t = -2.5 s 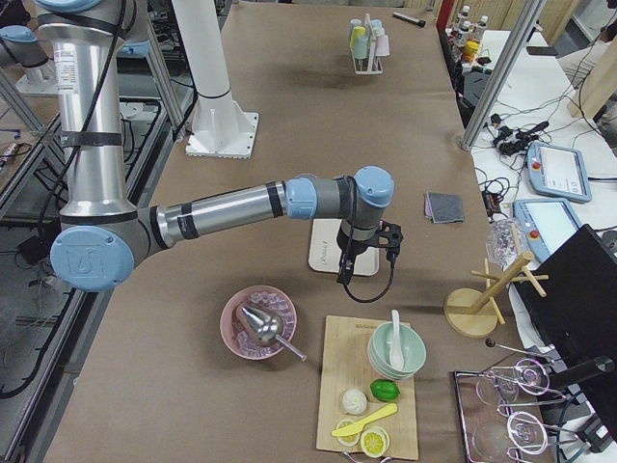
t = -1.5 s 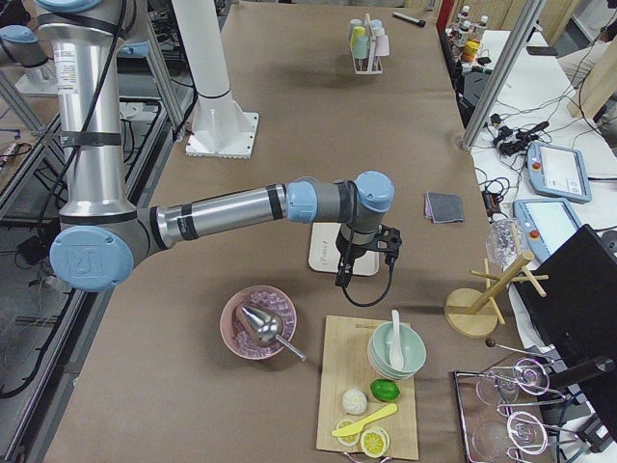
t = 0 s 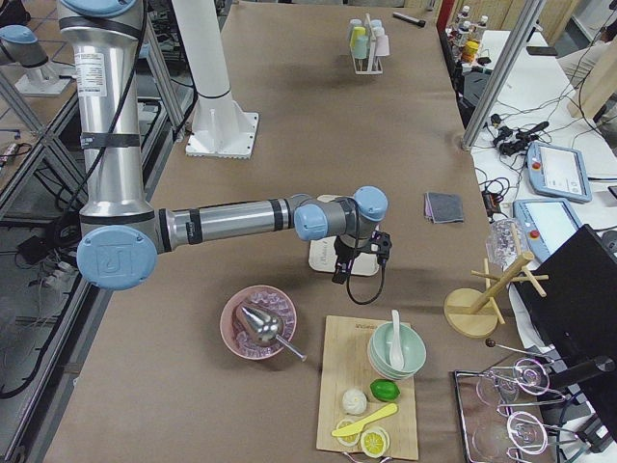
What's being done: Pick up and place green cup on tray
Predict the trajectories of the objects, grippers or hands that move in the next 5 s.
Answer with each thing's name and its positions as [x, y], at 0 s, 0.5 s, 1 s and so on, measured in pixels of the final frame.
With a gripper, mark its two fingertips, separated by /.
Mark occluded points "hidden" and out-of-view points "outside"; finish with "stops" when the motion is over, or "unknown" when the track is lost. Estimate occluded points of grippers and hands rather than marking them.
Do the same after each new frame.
cream rectangular tray: [344, 234] [344, 234] [344, 234] [344, 234] [344, 234] [344, 234] [344, 234] [345, 233] [346, 231] [347, 228] [350, 217]
left gripper: outside [331, 36]/[343, 25] [338, 39]/[344, 30] [345, 43]/[346, 35] [350, 45]/[349, 40] [350, 50]/[348, 43] [351, 56]/[347, 46] [353, 55]/[349, 45] [356, 54]/[351, 43] [359, 53]/[354, 41] [363, 53]/[357, 42]
right gripper: [337, 284]/[340, 276] [340, 289]/[343, 281] [341, 287]/[344, 279] [342, 284]/[345, 276] [343, 282]/[345, 275] [343, 281]/[345, 274] [342, 279]/[344, 273] [344, 276]/[345, 270] [345, 273]/[346, 267] [347, 268]/[348, 263] [351, 255]/[352, 249]

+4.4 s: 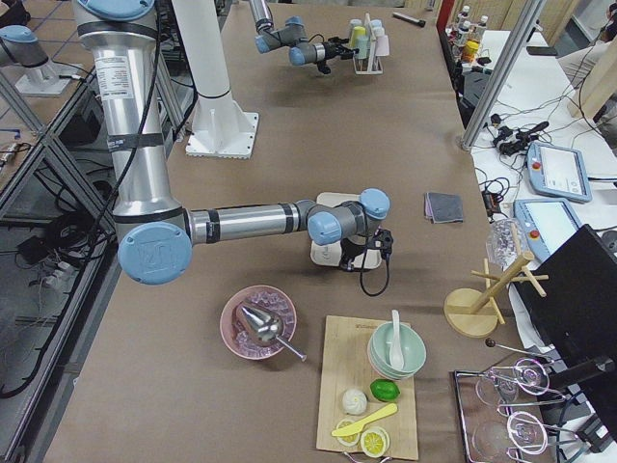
cream rectangular tray: [346, 230] [350, 220] [352, 201] [349, 173] [344, 143] [336, 127] [329, 119] [326, 120] [328, 124] stops
pale green cup: [361, 46] [361, 46] [361, 46] [361, 46] [361, 46] [362, 42] [363, 29] [361, 21] [357, 30] [353, 39] [347, 61]
left gripper: [358, 53]/[353, 41] [362, 53]/[356, 41] [365, 55]/[358, 43] [366, 55]/[359, 44] [366, 55]/[360, 45] [367, 51]/[360, 42] [367, 38]/[360, 31] [363, 29]/[360, 21] [355, 36]/[360, 26] [347, 43]/[361, 31] [339, 65]/[355, 52]
right gripper: [346, 270]/[347, 265] [350, 258]/[351, 252] [353, 240]/[353, 233] [349, 210]/[350, 203] [344, 177]/[345, 171] [336, 156]/[337, 151] [329, 145]/[330, 140] [326, 146]/[327, 141] [328, 151]/[330, 145] [330, 156]/[332, 150] [338, 201]/[339, 195]

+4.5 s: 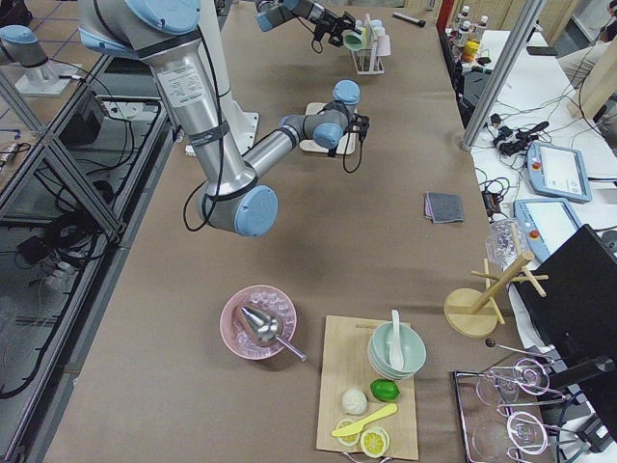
pale green cup: [353, 40] [346, 62] [340, 85] [335, 100] [332, 108] [331, 114] [331, 116] stops
left gripper: [346, 43]/[361, 31] [339, 66]/[354, 54] [331, 89]/[348, 77] [326, 104]/[344, 92] [324, 111]/[342, 100] [322, 116]/[341, 105] [323, 118]/[343, 106] [324, 118]/[345, 105] [328, 108]/[349, 98] [333, 99]/[354, 90] [347, 84]/[368, 76]
right gripper: [331, 156]/[333, 150] [338, 205]/[340, 198] [345, 253]/[347, 246] [345, 286]/[347, 278] [337, 306]/[340, 298] [330, 320]/[334, 311] [326, 322]/[330, 313] stops

